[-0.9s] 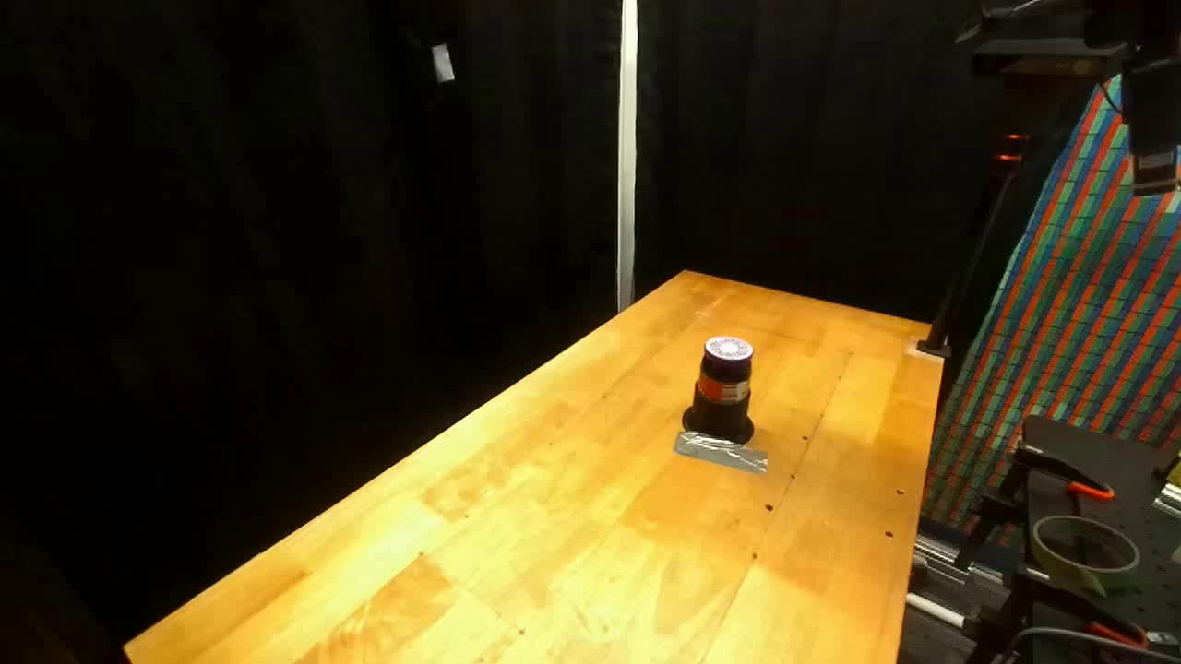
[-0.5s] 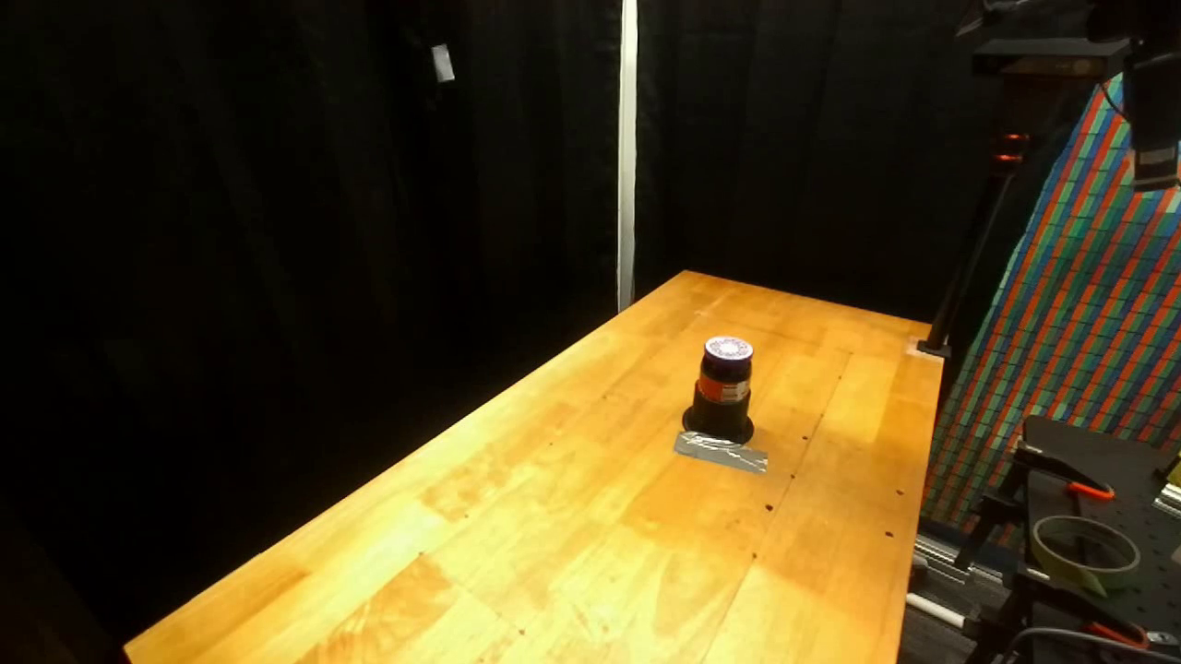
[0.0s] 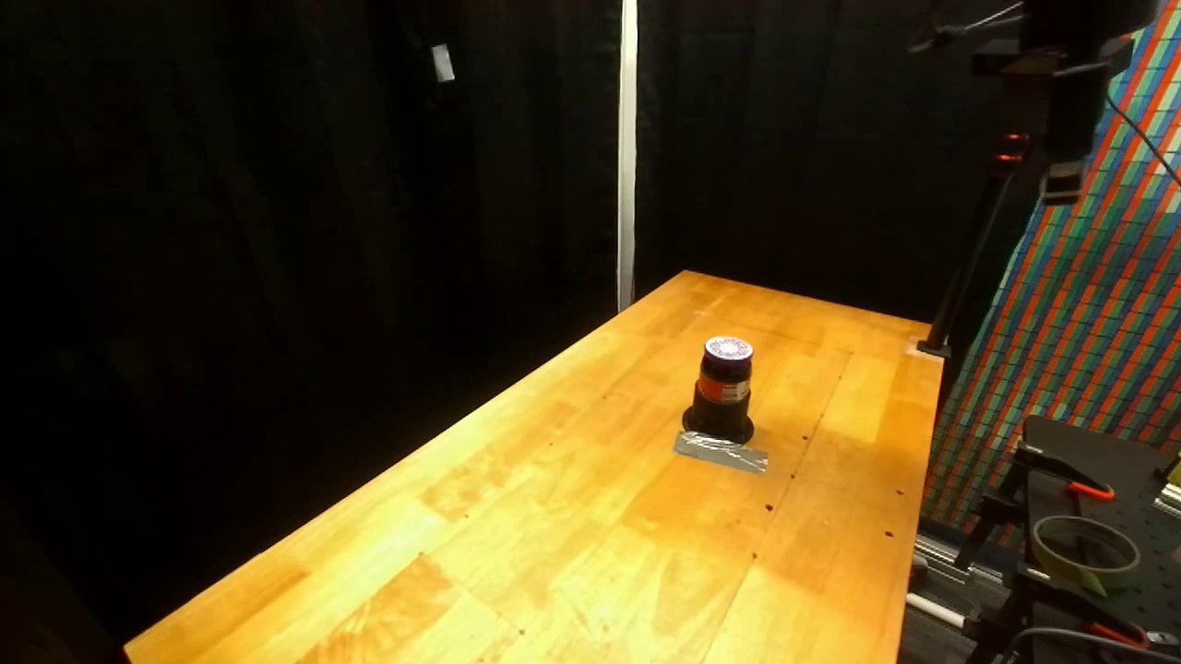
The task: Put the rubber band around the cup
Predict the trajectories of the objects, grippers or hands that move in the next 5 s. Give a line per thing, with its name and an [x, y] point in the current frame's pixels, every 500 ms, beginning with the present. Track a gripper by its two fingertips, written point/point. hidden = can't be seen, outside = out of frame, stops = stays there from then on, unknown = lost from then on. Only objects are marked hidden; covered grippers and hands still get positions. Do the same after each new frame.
thin rubber band: [1059, 199] [840, 265] [741, 311] [701, 335] [707, 344] [726, 352] [735, 360] [738, 366] [743, 365] [747, 378] [736, 379]
gripper: [1057, 170]/[1053, 201] [846, 253]/[821, 279] [736, 310]/[698, 336] [719, 324]/[679, 350] [723, 332]/[683, 359] [746, 342]/[708, 369] [761, 344]/[725, 368] [758, 366]/[722, 389] [766, 359]/[727, 380] [774, 378]/[736, 398] [765, 391]/[747, 398]

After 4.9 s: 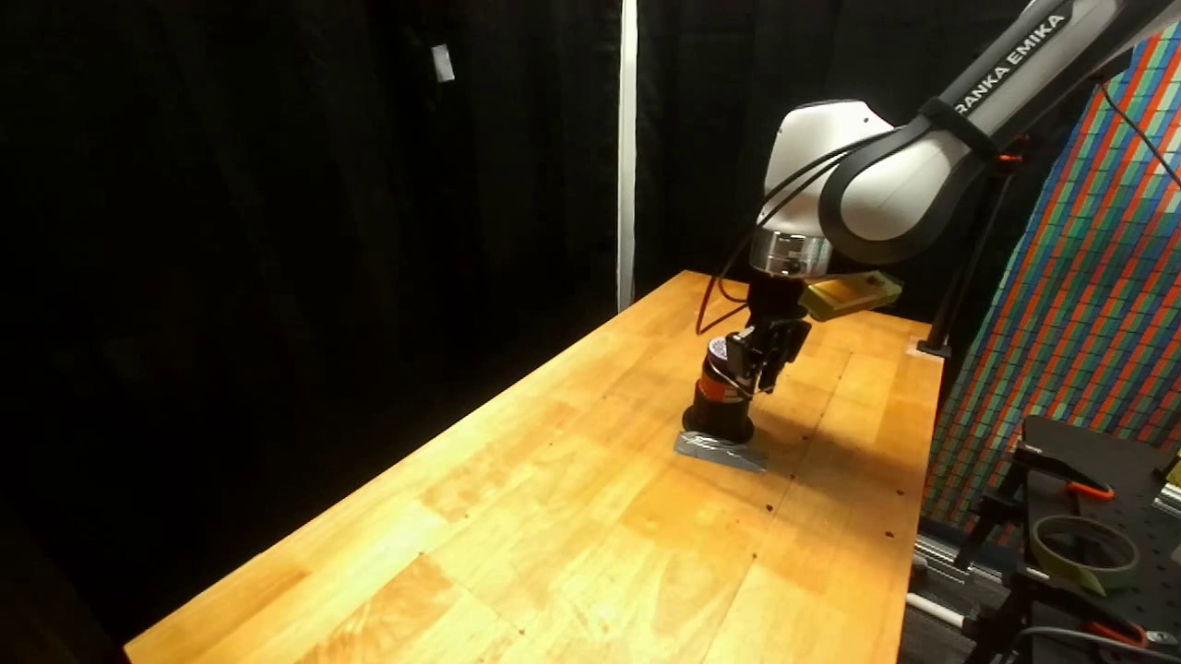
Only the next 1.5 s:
gripper: [765, 390]/[744, 398] [758, 388]/[755, 389] [759, 363]/[755, 365] [750, 343]/[746, 345]

